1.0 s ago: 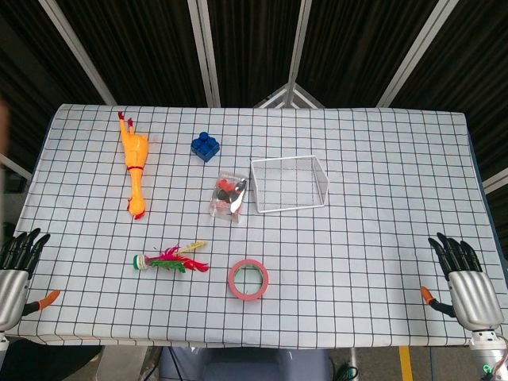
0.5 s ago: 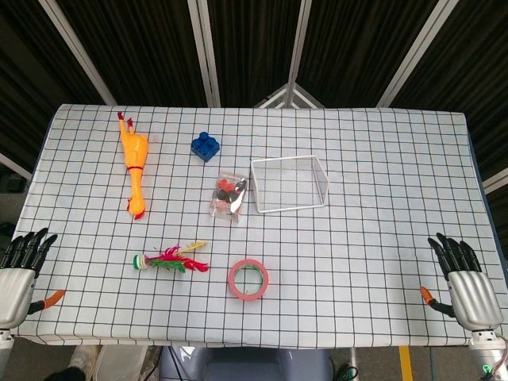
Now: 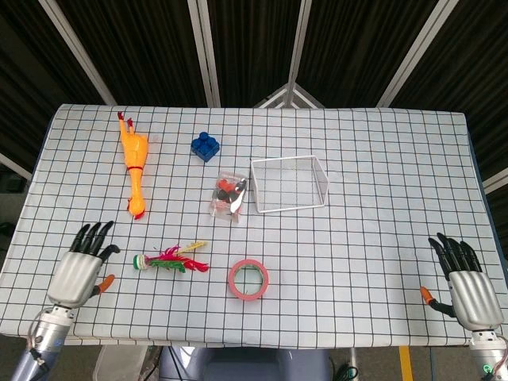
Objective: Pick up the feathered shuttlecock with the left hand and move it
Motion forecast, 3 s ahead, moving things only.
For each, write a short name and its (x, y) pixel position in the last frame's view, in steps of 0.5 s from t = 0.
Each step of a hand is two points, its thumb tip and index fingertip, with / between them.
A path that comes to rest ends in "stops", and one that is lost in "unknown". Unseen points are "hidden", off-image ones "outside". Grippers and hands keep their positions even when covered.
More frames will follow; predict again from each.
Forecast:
colorful feathered shuttlecock: (169, 260) (169, 260) (168, 260) (171, 256) (179, 244) (188, 241) (193, 245)
left robot hand: (113, 275)/(119, 251) (173, 275)/(176, 260) (181, 269)/(181, 264) (180, 263)/(179, 260) (180, 252)/(179, 248) (179, 252)/(179, 247) (168, 268)/(171, 217)

